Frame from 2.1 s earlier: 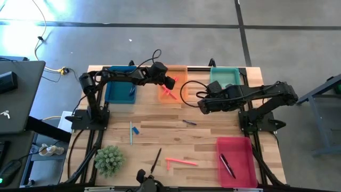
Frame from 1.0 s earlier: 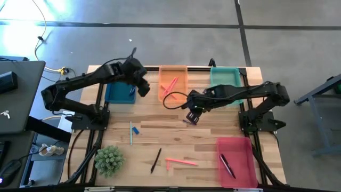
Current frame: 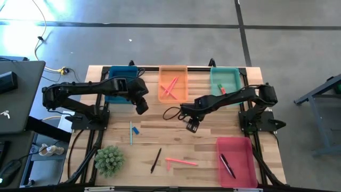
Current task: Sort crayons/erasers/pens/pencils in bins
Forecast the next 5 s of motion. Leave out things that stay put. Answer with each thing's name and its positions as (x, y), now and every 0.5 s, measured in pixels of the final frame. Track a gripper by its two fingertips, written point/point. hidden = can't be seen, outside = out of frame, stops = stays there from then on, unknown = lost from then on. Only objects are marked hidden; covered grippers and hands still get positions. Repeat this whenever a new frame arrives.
dark blue crayon: (190, 123) (190, 123) (189, 123) (189, 123) hidden (184, 119) (181, 110) (179, 104) (178, 100) (175, 95) (170, 94)
robot's left gripper: (145, 101)/(146, 103) (145, 102)/(146, 103) (145, 101)/(146, 103) (145, 100)/(146, 102) (143, 102)/(145, 107) (151, 105)/(151, 110) (160, 100)/(161, 105) (167, 95)/(167, 100) (169, 94)/(169, 101) (171, 88)/(171, 95) (171, 87)/(171, 94)
robot's right gripper: (192, 124)/(194, 119) (190, 125)/(191, 121) (191, 123)/(192, 122) (191, 123)/(191, 123) (190, 124)/(190, 124) (184, 121)/(184, 121) (182, 113)/(182, 113) (182, 106)/(182, 106) (178, 102)/(178, 102) (177, 97)/(177, 97) (170, 96)/(170, 96)

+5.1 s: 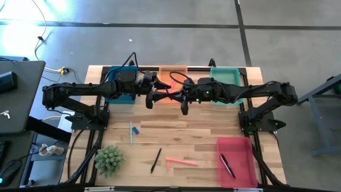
dark blue crayon: (169, 94) (168, 94) (168, 94) (157, 86) hidden hidden hidden hidden (112, 89) stops
robot's left gripper: (171, 88)/(171, 94) (171, 90)/(171, 93) (171, 91)/(171, 92) (161, 84)/(161, 84) (137, 73)/(137, 73) (125, 82)/(125, 82) (126, 88)/(127, 88) (125, 88)/(126, 89) (124, 88)/(128, 90) (131, 82)/(134, 84) (138, 87)/(140, 89)
robot's right gripper: (169, 96)/(169, 96) (169, 95)/(169, 95) (169, 97)/(169, 95) (171, 100)/(173, 95) (174, 99)/(176, 94) (174, 97)/(176, 92) (174, 97)/(177, 92) (175, 97)/(177, 93) (178, 102)/(180, 98) (179, 108)/(181, 103) (185, 110)/(187, 105)

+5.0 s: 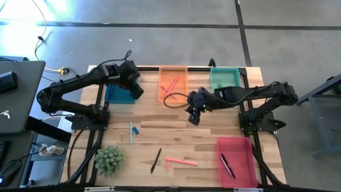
pink pencil: (182, 162) (182, 162) (182, 162) (182, 162) (182, 162) (182, 162) (182, 161) (183, 156) (182, 154) (180, 152) (177, 138)
robot's left gripper: (138, 87)/(140, 89) (145, 98)/(147, 101) (146, 99)/(147, 103) (146, 101)/(148, 104) (141, 105)/(143, 108) (141, 107)/(143, 110) (141, 108)/(143, 111) (136, 109)/(138, 112) (132, 111)/(134, 115) (127, 112)/(129, 116) (126, 111)/(128, 114)
robot's right gripper: (185, 110)/(187, 105) (186, 127)/(188, 122) (190, 147)/(192, 143) (192, 156)/(194, 151) (191, 166)/(191, 161) (190, 167)/(191, 162) (193, 162)/(194, 159) (195, 159)/(195, 159) (195, 160)/(195, 160) (191, 159)/(191, 159) (184, 146)/(184, 146)

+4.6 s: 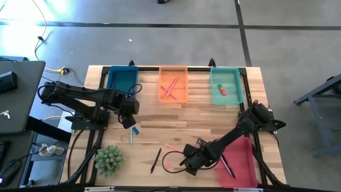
pink pencil: (180, 151) (177, 134) (173, 103) (173, 82) (174, 80) (174, 83) (175, 86) (177, 89) stops
robot's left gripper: (127, 112)/(129, 116) (127, 110)/(128, 114) (128, 106)/(130, 110) (137, 104)/(139, 108) (137, 104)/(139, 108) (139, 103)/(142, 107) (141, 103)/(143, 107) (141, 103)/(143, 107) (138, 106)/(143, 110) (138, 117)/(144, 120) (130, 131)/(137, 133)
robot's right gripper: (190, 157)/(190, 157) (182, 141)/(182, 141) (177, 112)/(177, 112) (179, 92)/(179, 92) (179, 90)/(179, 90) (179, 92)/(179, 92) (179, 92)/(179, 92) (178, 93)/(180, 92) (178, 89)/(181, 87) (180, 83)/(183, 81) (181, 84)/(184, 82)

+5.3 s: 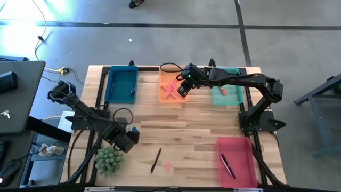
light blue pen: (131, 133) (131, 133) (131, 133) (131, 133) (131, 133) (132, 130) (134, 125) (149, 116) (161, 110) (165, 107) (166, 107)
robot's left gripper: (123, 136)/(130, 137) (126, 138)/(133, 138) (127, 138)/(133, 139) (126, 140)/(132, 140) (128, 140)/(129, 140) (126, 139)/(127, 139) (132, 131)/(132, 131) (147, 123)/(147, 123) (158, 117)/(158, 117) (162, 113)/(163, 113) (164, 112)/(164, 112)
robot's right gripper: (181, 85)/(183, 82) (180, 85)/(183, 82) (180, 85)/(183, 82) (180, 85)/(182, 82) (180, 85)/(183, 82) (180, 84)/(182, 81) (179, 90)/(180, 87) (174, 95)/(175, 92) (173, 102)/(173, 98) (175, 93)/(176, 90) (172, 98)/(173, 95)

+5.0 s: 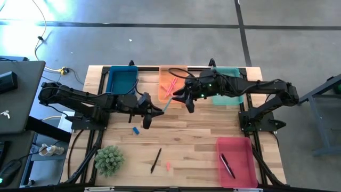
light blue pen: (166, 107) (167, 106) (167, 104) (171, 104) (186, 107) hidden hidden hidden (236, 143) (234, 152) (232, 156)
robot's left gripper: (164, 112)/(164, 112) (165, 110)/(165, 111) (165, 108)/(165, 109) (164, 107)/(165, 111) (162, 104)/(164, 110) (162, 104)/(163, 110) (158, 100)/(161, 105) (153, 108)/(156, 111) (149, 119)/(152, 120) (146, 128)/(150, 128) (146, 128)/(149, 129)
robot's right gripper: (172, 98)/(173, 95) (168, 101)/(169, 97) (168, 100)/(168, 99) (170, 100)/(170, 100) (183, 105)/(183, 105) (202, 114)/(202, 114) (221, 117)/(221, 117) (231, 125)/(231, 125) (236, 142)/(236, 142) (231, 156)/(231, 156) (232, 154)/(233, 153)

